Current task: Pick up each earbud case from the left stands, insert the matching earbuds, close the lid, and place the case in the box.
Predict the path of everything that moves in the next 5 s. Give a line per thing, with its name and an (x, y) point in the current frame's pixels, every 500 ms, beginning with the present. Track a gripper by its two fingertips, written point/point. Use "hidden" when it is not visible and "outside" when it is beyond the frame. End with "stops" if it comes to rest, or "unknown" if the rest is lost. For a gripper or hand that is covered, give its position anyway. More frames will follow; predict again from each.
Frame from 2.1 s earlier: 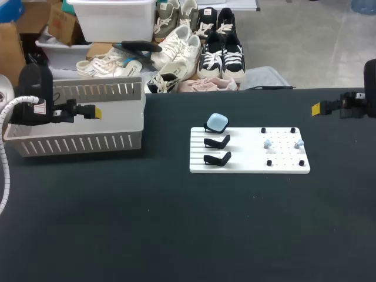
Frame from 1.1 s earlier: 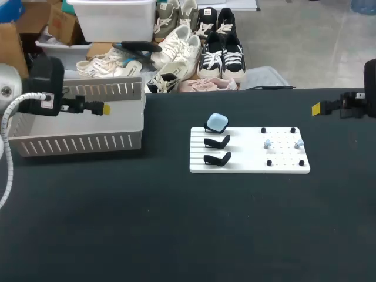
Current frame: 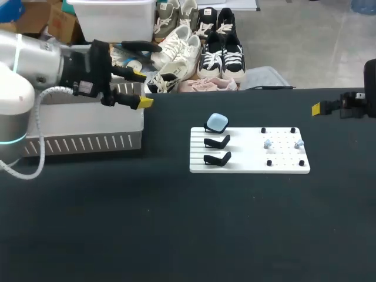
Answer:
robot's left gripper: (144, 79)/(149, 102) (173, 85)/(175, 109) (189, 97)/(191, 117) (199, 100)/(199, 120) (205, 103)/(206, 123) (208, 108)/(210, 128) (209, 111)/(212, 131) (210, 113)/(213, 132) (212, 114)/(215, 132) (214, 117)/(217, 133) (213, 117)/(216, 132)

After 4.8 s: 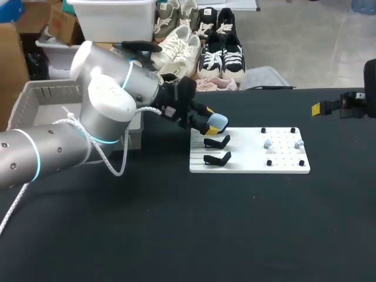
light blue earbud case: (217, 122) (217, 122) (217, 122) (217, 122) (217, 122) (217, 121) (218, 121) (218, 121) (218, 120) (217, 115) (217, 108)
robot's left gripper: (214, 116)/(216, 131) (214, 118)/(217, 132) (215, 119)/(217, 130) (215, 120)/(216, 129) (215, 121)/(217, 130) (216, 123)/(217, 128) (215, 123)/(216, 129) (216, 123)/(217, 129) (216, 123)/(217, 128) (215, 118)/(216, 124) (213, 110)/(214, 116)

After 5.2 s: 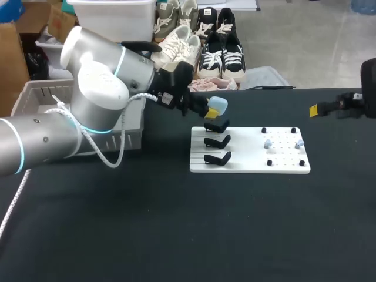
light blue earbud case: (217, 106) (230, 101) (240, 103) (249, 109) (250, 111) (248, 113) (245, 115) (242, 117) (241, 118) (240, 120) (241, 123)
robot's left gripper: (215, 109)/(216, 114) (227, 103)/(229, 109) (238, 105)/(240, 111) (246, 111)/(248, 118) (248, 114)/(250, 120) (246, 117)/(247, 124) (240, 118)/(241, 125) (240, 120)/(241, 128) (242, 122)/(243, 129) (241, 125)/(242, 132) (242, 127)/(243, 135)
robot's right gripper: (312, 113)/(338, 114) (287, 114)/(312, 112) (269, 116)/(292, 112) (261, 116)/(282, 112) (263, 115)/(284, 111) (270, 104)/(292, 100) (285, 115)/(308, 109) (296, 121)/(320, 116) (301, 121)/(326, 116) (301, 119)/(326, 114) (304, 121)/(329, 116)

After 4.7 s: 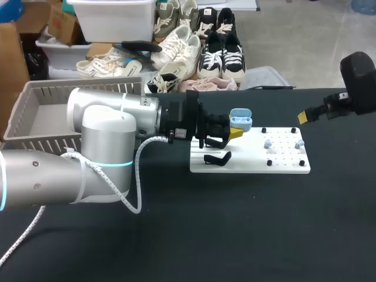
robot's right gripper: (302, 119)/(327, 115) (304, 120)/(330, 115) (307, 122)/(332, 115) (311, 134)/(337, 119) (300, 146)/(326, 129) (298, 147)/(315, 135) (298, 147)/(310, 139) stops

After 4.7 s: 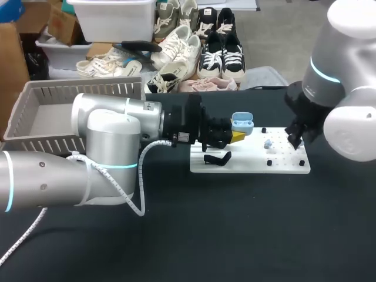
light blue earbud: (300, 143) hidden hidden hidden hidden hidden hidden hidden (315, 134) (316, 133) (304, 125)
robot's right gripper: (295, 146)/(308, 140) (297, 147)/(309, 141) (298, 146)/(307, 142) (299, 146)/(306, 143) (301, 146)/(305, 144) (303, 139)/(308, 137) (300, 139)/(304, 137) (300, 138)/(304, 136) (307, 136)/(312, 134) (314, 135)/(321, 135) (302, 126)/(308, 127)

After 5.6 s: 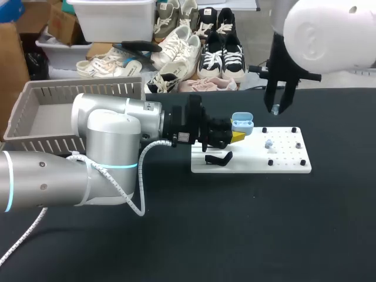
light blue earbud: (276, 109) (261, 109) (250, 109) (249, 115) (248, 118) stops
robot's right gripper: (273, 110)/(279, 111) (255, 108)/(262, 109) (246, 109)/(252, 110) (246, 116)/(252, 117) (245, 119)/(252, 120) stops

